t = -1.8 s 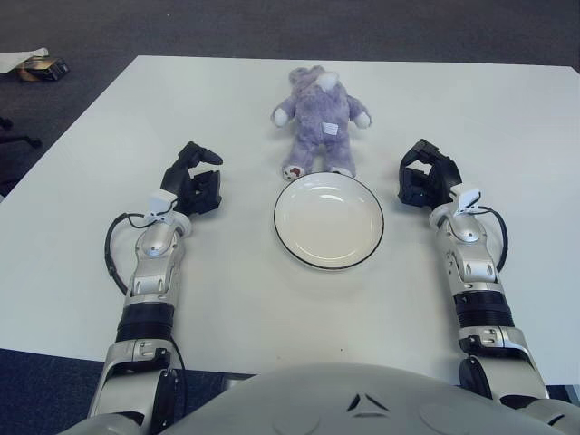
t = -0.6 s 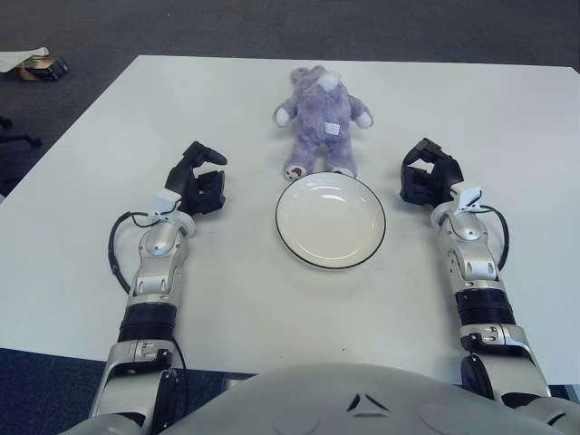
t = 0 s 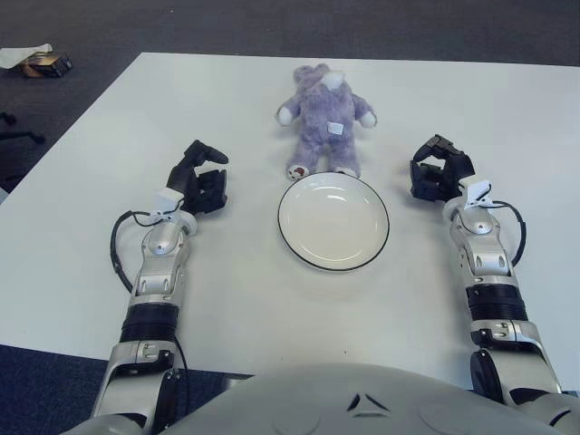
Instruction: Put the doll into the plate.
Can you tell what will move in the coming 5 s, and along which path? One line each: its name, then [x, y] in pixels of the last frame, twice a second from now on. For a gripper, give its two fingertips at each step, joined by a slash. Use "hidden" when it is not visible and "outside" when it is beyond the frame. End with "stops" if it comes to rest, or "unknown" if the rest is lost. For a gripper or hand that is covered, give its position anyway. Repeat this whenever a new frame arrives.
right gripper: [411, 161]/[414, 160] [407, 152]/[411, 148] [402, 148]/[408, 140] [396, 141]/[403, 124] [385, 142]/[393, 98] [378, 139]/[388, 71] [373, 138]/[382, 59] [370, 139]/[374, 57] [366, 140]/[365, 58] [366, 135]/[364, 53] [364, 135]/[361, 57]

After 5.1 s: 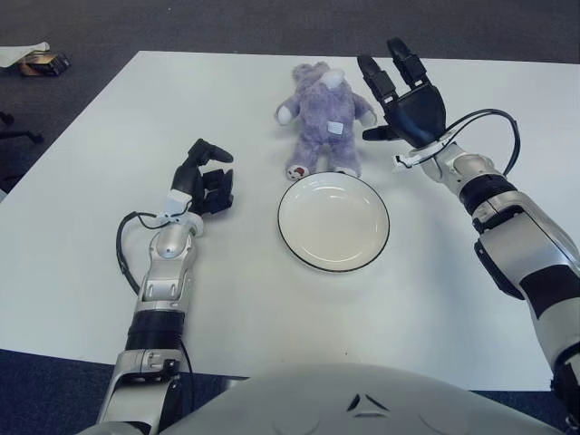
left gripper: [230, 170]/[232, 160] [226, 169]/[228, 156] [223, 167]/[226, 152] [220, 166]/[223, 149] stops
right gripper: [363, 135]/[360, 57] [359, 138]/[355, 62] [355, 141]/[349, 66] [354, 143]/[347, 72] [351, 144]/[344, 80] [352, 146]/[342, 86] [360, 152]/[345, 100] [366, 159]/[345, 110] [365, 160]/[343, 110] [361, 160]/[342, 107] [354, 159]/[342, 102]

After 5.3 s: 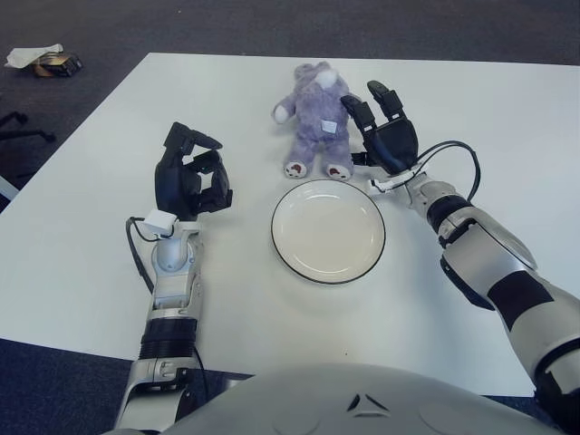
purple plush doll: [319, 120] [315, 120] [314, 120] [313, 120] [311, 119] [306, 118] [307, 117] [310, 115] stops
left gripper: [218, 166]/[221, 147] [219, 166]/[222, 147] [219, 166]/[222, 147] [221, 166]/[223, 147] [228, 171]/[231, 150] [230, 170]/[229, 153] [224, 160]/[220, 145] [226, 150]/[217, 136] [234, 144]/[222, 126] [241, 139]/[229, 114] [248, 134]/[238, 99]
right gripper: [351, 159]/[343, 99] [346, 160]/[343, 99] [343, 161]/[339, 106] [342, 164]/[337, 112] [339, 164]/[337, 117] [344, 162]/[345, 116] [350, 154]/[351, 107] [352, 150]/[353, 103] [352, 155]/[353, 108] stops

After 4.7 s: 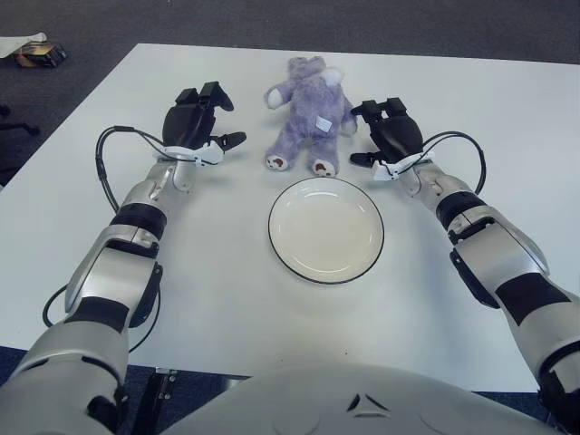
white plate with dark rim: [326, 230] [326, 230] [326, 230] [326, 230] [326, 230] [326, 230] [326, 234] [322, 249] [318, 267] stops
left gripper: [245, 136]/[231, 109] [250, 133]/[242, 93] [255, 130]/[253, 77] [258, 123]/[261, 63] [266, 125]/[274, 65] [280, 123]/[295, 64] [292, 124]/[312, 64] [295, 129]/[317, 69] [294, 132]/[314, 72] [294, 133]/[310, 75] [294, 135]/[305, 78]
right gripper: [351, 159]/[352, 112] [351, 158]/[353, 113] [351, 157]/[354, 114] [351, 155]/[357, 113] [348, 156]/[353, 116] [341, 164]/[342, 122] [337, 176]/[333, 134] [339, 189]/[333, 153] [343, 198]/[339, 168] [343, 194]/[341, 168] [343, 191]/[344, 168]

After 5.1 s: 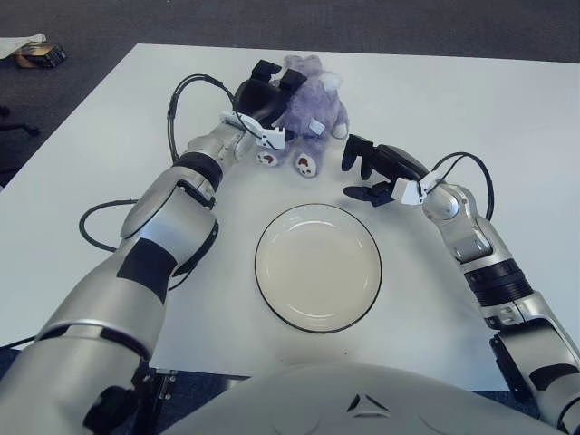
purple plush doll: [306, 114] [312, 111] [317, 109] [323, 109] [328, 112] [331, 115] [329, 117] [326, 119] [327, 122] [329, 125] [333, 131]
left gripper: [294, 135]/[304, 79] [305, 133]/[309, 78] [316, 130]/[313, 78] [327, 129]/[320, 79] [330, 128]/[323, 86] [329, 128]/[324, 92] [319, 128]/[316, 96] [310, 128]/[307, 99] [309, 130]/[307, 103] [309, 131]/[306, 107] [310, 139]/[311, 116]
right gripper: [343, 190]/[344, 169] [343, 190]/[344, 167] [343, 189]/[344, 166] [344, 189]/[346, 167] [350, 192]/[353, 170] [372, 185]/[374, 167] [407, 173]/[409, 159] [423, 169]/[425, 156] [429, 165]/[433, 152] [436, 160]/[440, 148] [435, 159]/[438, 148]

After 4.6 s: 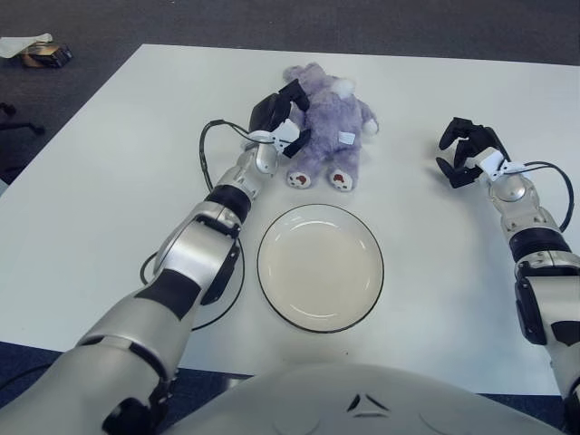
purple plush doll: [329, 126] [334, 133] [340, 140] stops
left gripper: [309, 131]/[306, 108] [311, 140]/[312, 118] [313, 150]/[317, 129] [318, 151]/[322, 130] [322, 149]/[325, 129] [320, 148]/[323, 129] [319, 147]/[321, 129] [319, 146]/[319, 129] [317, 146]/[316, 128] stops
right gripper: [437, 160]/[441, 148] [434, 159]/[438, 148] [431, 159]/[434, 148] [415, 155]/[419, 142] [379, 153]/[385, 131] [377, 158]/[378, 113] [375, 155]/[377, 89] [375, 150]/[382, 70] [373, 150]/[382, 68] [369, 153]/[373, 72] [369, 152]/[368, 71]

